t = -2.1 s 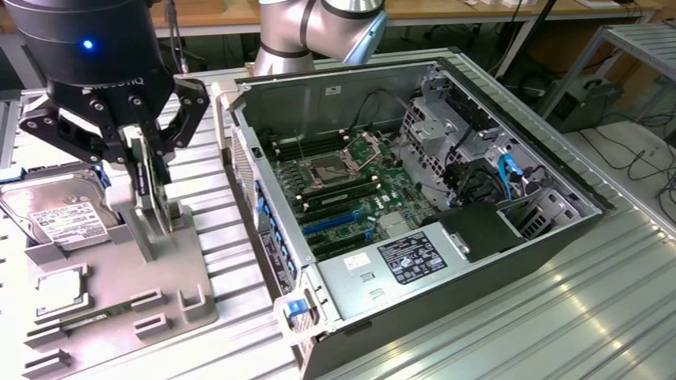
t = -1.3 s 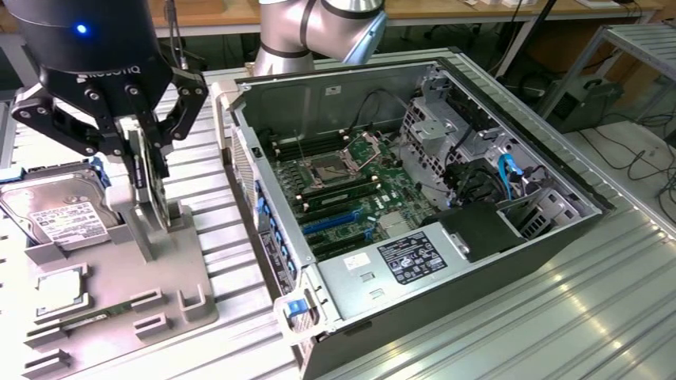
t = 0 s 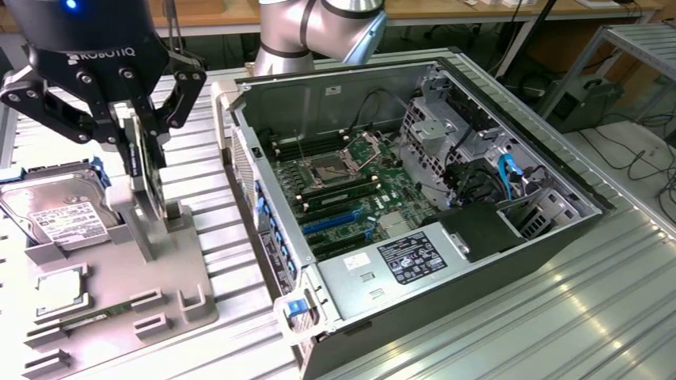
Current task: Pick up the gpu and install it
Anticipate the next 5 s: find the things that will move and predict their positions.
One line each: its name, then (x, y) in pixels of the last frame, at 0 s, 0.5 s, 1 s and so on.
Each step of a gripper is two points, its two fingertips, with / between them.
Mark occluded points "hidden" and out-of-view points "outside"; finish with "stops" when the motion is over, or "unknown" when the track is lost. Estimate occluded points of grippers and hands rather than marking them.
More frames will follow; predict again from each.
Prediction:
graphics card: (143, 166) (139, 156) (135, 147) (131, 138) (129, 132) (129, 132) (131, 132) (134, 131) (139, 130) (148, 129) (152, 128)
gripper: (157, 162)/(136, 166) (155, 154)/(133, 158) (152, 145)/(129, 149) (149, 138)/(126, 141) (148, 134)/(125, 138) (148, 134)/(125, 138) (148, 134)/(125, 138) (152, 133)/(129, 137) (159, 132)/(136, 136) (165, 131)/(142, 135) (168, 131)/(146, 134)

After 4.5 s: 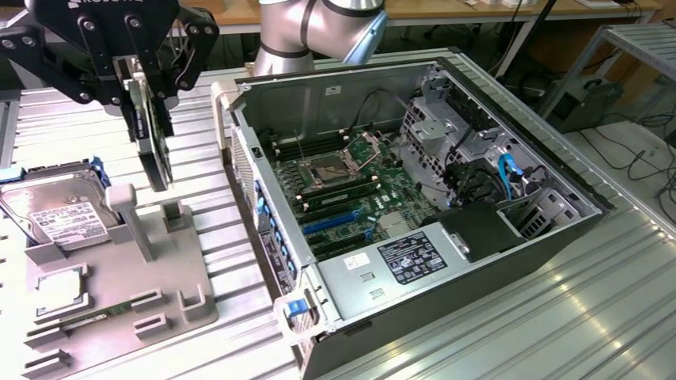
graphics card: (148, 129) (152, 128) (155, 127) (159, 126) (164, 126) (168, 125) (172, 124) (179, 123) (184, 123) (191, 122) (198, 120)
gripper: (165, 131)/(142, 135) (168, 131)/(146, 134) (172, 130)/(149, 134) (175, 130)/(153, 133) (178, 129)/(156, 133) (182, 128)/(160, 132) (186, 128)/(165, 131) (192, 127)/(170, 130) (198, 126)/(176, 129) (203, 125)/(181, 129) (208, 124)/(187, 128)

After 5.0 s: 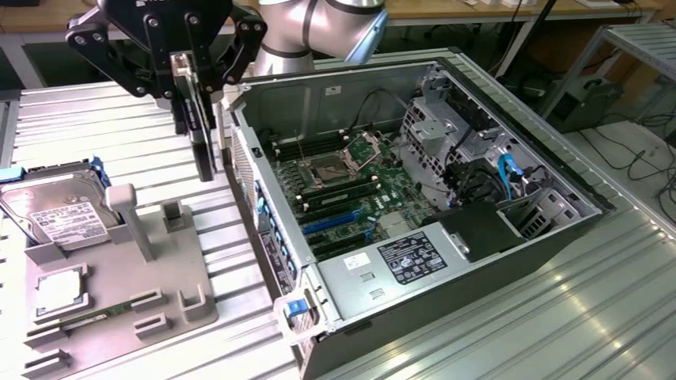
graphics card: (198, 120) (205, 119) (213, 118) (220, 118) (228, 117) (236, 116) (241, 115) (247, 114) (254, 113) (260, 112) (267, 111)
gripper: (208, 124)/(187, 128) (214, 123)/(193, 127) (221, 122)/(201, 125) (227, 121)/(207, 124) (232, 120)/(213, 124) (241, 119)/(222, 122) (247, 118)/(228, 121) (253, 117)/(234, 120) (259, 116)/(240, 119) (264, 115)/(246, 118) (270, 114)/(252, 117)

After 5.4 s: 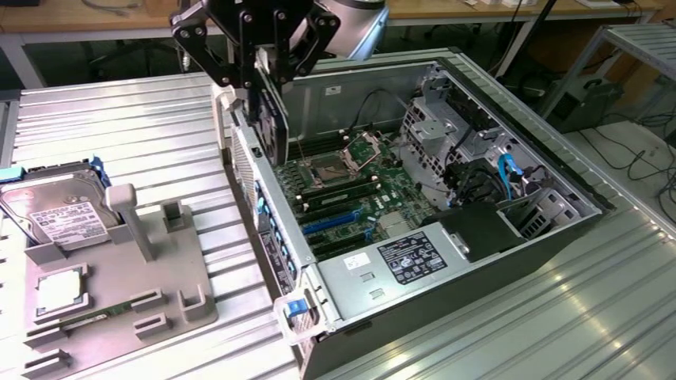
graphics card: (272, 111) (279, 110) (285, 109) (291, 108) (297, 108) (303, 107) (309, 106) (316, 106) (322, 105) (328, 104) (335, 103)
gripper: (274, 114)/(256, 117) (280, 113)/(262, 116) (286, 112)/(269, 115) (292, 111)/(275, 114) (298, 110)/(281, 113) (303, 109)/(286, 112) (309, 108)/(292, 111) (314, 107)/(297, 110) (319, 106)/(303, 109) (328, 105)/(312, 108) (337, 104)/(321, 106)

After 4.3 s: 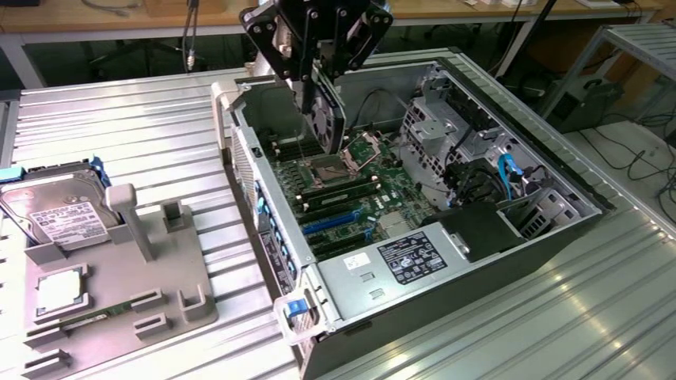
graphics card: (325, 104) (332, 104) (339, 103) (346, 102) (353, 101) (359, 100) (363, 99) (369, 99) (374, 98) (379, 98) (384, 97)
gripper: (323, 106)/(307, 108) (335, 104)/(319, 107) (340, 103)/(324, 106) (344, 102)/(329, 105) (349, 102)/(334, 104) (353, 101)/(338, 103) (358, 100)/(343, 103) (363, 99)/(348, 102) (368, 99)/(353, 101) (374, 98)/(359, 100) (378, 97)/(364, 99)

